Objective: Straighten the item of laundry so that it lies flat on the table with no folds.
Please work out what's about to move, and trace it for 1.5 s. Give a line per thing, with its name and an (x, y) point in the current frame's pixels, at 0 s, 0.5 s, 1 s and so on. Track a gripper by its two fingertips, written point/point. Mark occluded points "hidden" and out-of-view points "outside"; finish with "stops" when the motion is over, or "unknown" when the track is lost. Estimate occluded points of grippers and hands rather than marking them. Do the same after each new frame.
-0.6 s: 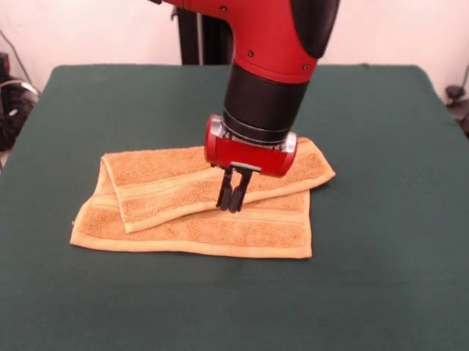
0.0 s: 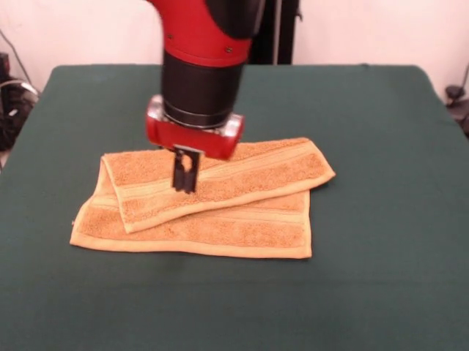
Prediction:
gripper: (192, 194)/(192, 194) (165, 183)/(165, 183) (221, 189)/(221, 189) (318, 197)/(318, 197)

